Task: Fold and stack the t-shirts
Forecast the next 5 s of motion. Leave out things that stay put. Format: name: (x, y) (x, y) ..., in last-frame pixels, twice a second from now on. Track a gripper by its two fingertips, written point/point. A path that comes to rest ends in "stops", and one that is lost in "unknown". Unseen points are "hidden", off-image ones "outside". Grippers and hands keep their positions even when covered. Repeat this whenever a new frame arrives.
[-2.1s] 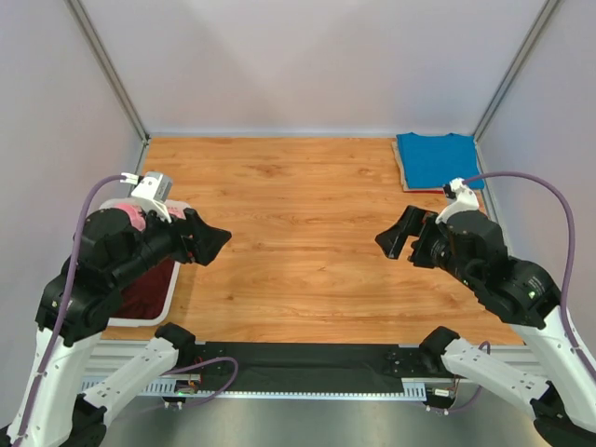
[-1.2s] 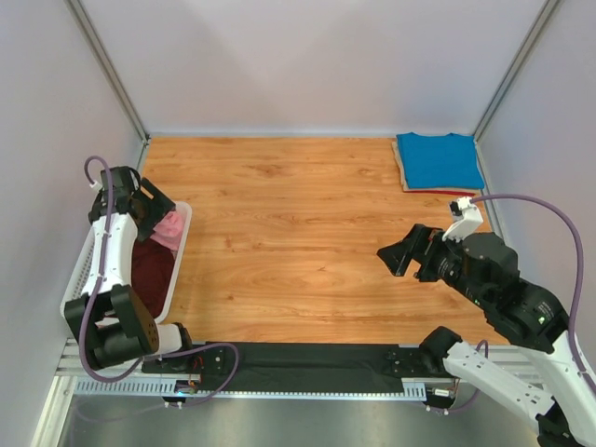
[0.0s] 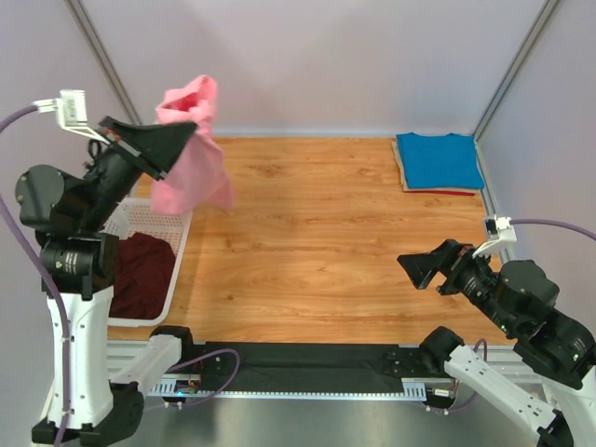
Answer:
pink t-shirt: (191, 156) (300, 265) (306, 269) (306, 269) (306, 268) (306, 266) (326, 198) (325, 240) (327, 260) (328, 265) (328, 265)
robot's left gripper: (196, 119)/(196, 119) (289, 256)/(301, 258) (248, 248)/(267, 246) (254, 249)/(272, 247) (266, 238)/(280, 236) (273, 231)/(273, 231) (250, 166)/(250, 166) (255, 291)/(256, 291) (250, 264)/(264, 262) (252, 240)/(267, 236) (248, 230)/(262, 226)
robot's right gripper: (398, 255)/(427, 256) (387, 259)/(417, 263) (342, 265)/(367, 270) (332, 270)/(353, 273) (339, 276)/(344, 277) (351, 264)/(351, 264) (414, 176)/(414, 176) (407, 273)/(421, 277) (374, 240)/(390, 247) (376, 238)/(390, 243) (382, 239)/(384, 239)

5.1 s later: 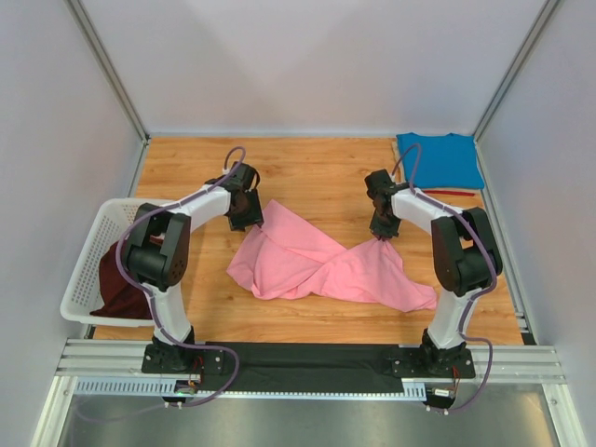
pink t-shirt: (328, 265) (328, 265) (308, 218) (319, 212) (349, 236) (357, 241) (358, 241) (358, 241) (358, 241) (354, 229) (357, 197)
robot's left gripper: (246, 229)/(260, 226) (257, 220)/(258, 220) (251, 172)/(251, 172) (233, 213)/(233, 213) (233, 228)/(233, 228) (241, 240)/(241, 240) (245, 244)/(245, 244) (247, 241)/(247, 241) (245, 241)/(245, 241) (244, 232)/(244, 232) (222, 177)/(222, 177)
robot's right gripper: (382, 239)/(384, 239) (383, 239)/(383, 239) (388, 174)/(388, 174) (414, 265)/(416, 266) (393, 233)/(404, 238) (367, 188)/(379, 190) (359, 163)/(371, 165) (357, 171)/(368, 173) (361, 173)/(368, 175) (370, 174)/(370, 174) (450, 103)/(450, 103)

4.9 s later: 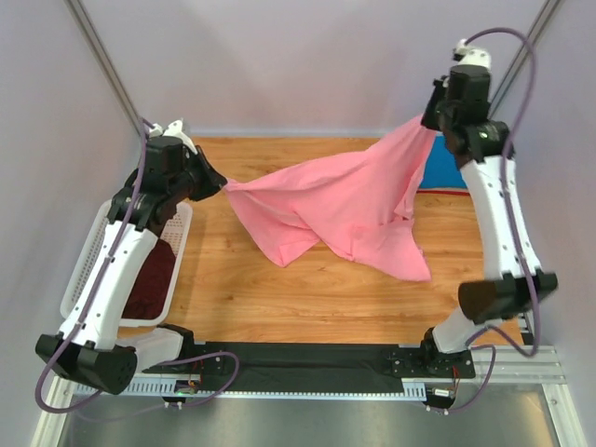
pink t-shirt: (346, 203) (393, 196) (389, 271) (348, 275) (397, 235) (358, 274) (309, 252) (302, 217) (325, 188) (335, 183) (317, 207)
robot's left gripper: (225, 179)/(225, 179) (193, 172)/(193, 172) (175, 189)/(175, 189) (179, 189)/(179, 189) (154, 204)/(154, 204) (169, 204)/(169, 204) (196, 170)/(196, 170) (207, 159)/(207, 159) (175, 116)/(175, 116) (145, 148)/(145, 148) (159, 145)/(159, 145)
robot's right gripper: (432, 111)/(432, 111) (582, 138)/(582, 138) outside (500, 145)/(500, 145) (561, 194)/(561, 194) (523, 185)/(523, 185) (402, 122)/(402, 122) (378, 117)/(378, 117) (436, 77)/(436, 77) (542, 143)/(542, 143) (480, 104)/(480, 104)

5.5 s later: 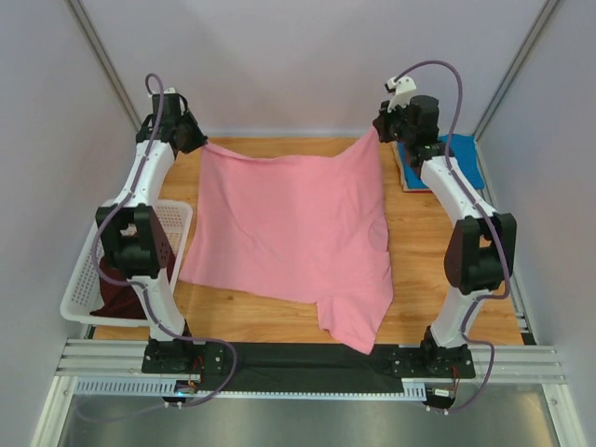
pink t-shirt: (298, 233) (309, 213) (320, 194) (330, 175) (351, 244) (296, 243) (297, 212) (295, 205) stops
robot's left gripper: (205, 141)/(205, 141) (195, 144)/(195, 144) (194, 145)/(194, 145) (141, 100)/(141, 100) (140, 142)/(140, 142) (201, 155)/(201, 155) (207, 134)/(207, 134) (206, 145)/(206, 145) (203, 149)/(203, 149) (201, 159)/(202, 158) (195, 156)/(204, 152)
robot's right gripper: (376, 121)/(376, 121) (372, 136)/(372, 136) (393, 128)/(393, 128) (505, 120)/(505, 120) (579, 171)/(579, 171) (414, 141)/(414, 141) (387, 146)/(387, 146) (380, 154)/(380, 154) (378, 172)/(378, 172) (366, 193)/(368, 193) (366, 219)/(373, 220)

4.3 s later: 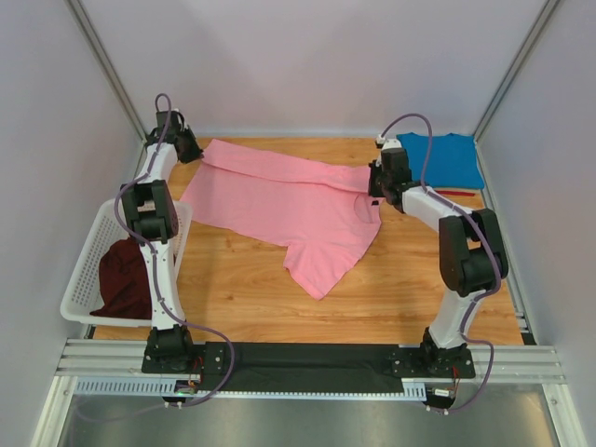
pink t-shirt: (292, 206) (292, 206) (292, 206) (292, 206) (298, 215) (298, 215) (298, 215) (301, 221) (308, 235) stops
robot's left gripper: (202, 156)/(202, 156) (196, 162)/(203, 158) (207, 152)/(216, 149) (211, 192)/(220, 188) (219, 200)/(229, 197) (219, 205)/(230, 202) (219, 206)/(230, 204) (207, 203)/(219, 201) (217, 221)/(228, 220) (224, 220)/(235, 218) (242, 202)/(251, 199)
robot's right gripper: (371, 186)/(371, 186) (369, 206)/(376, 207) (336, 244)/(343, 245) (324, 286)/(328, 286) (348, 297)/(353, 297) (367, 306)/(372, 306) (331, 283)/(331, 283) (354, 300)/(354, 300) (382, 316)/(382, 316) (377, 271)/(384, 273) (373, 197)/(384, 199)

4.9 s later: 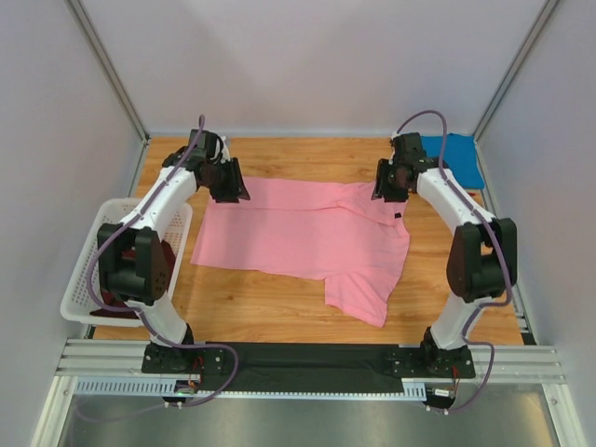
robot's left gripper: (240, 200)/(250, 198) (250, 218)/(258, 215) (251, 216)/(259, 214) (252, 216)/(260, 213) (254, 215)/(262, 213) (254, 215)/(262, 212) (254, 214)/(262, 211) (253, 213)/(261, 211) (279, 215)/(288, 213) (300, 210)/(308, 207) (337, 223)/(346, 219)
robot's right gripper: (374, 198)/(385, 200) (374, 210)/(386, 209) (373, 213)/(384, 212) (358, 190)/(369, 190) (355, 197)/(364, 196) (354, 200)/(357, 200) (354, 202)/(354, 202) (353, 229)/(353, 228) (380, 219)/(387, 220) (392, 224)/(398, 226) (394, 231)/(395, 231)

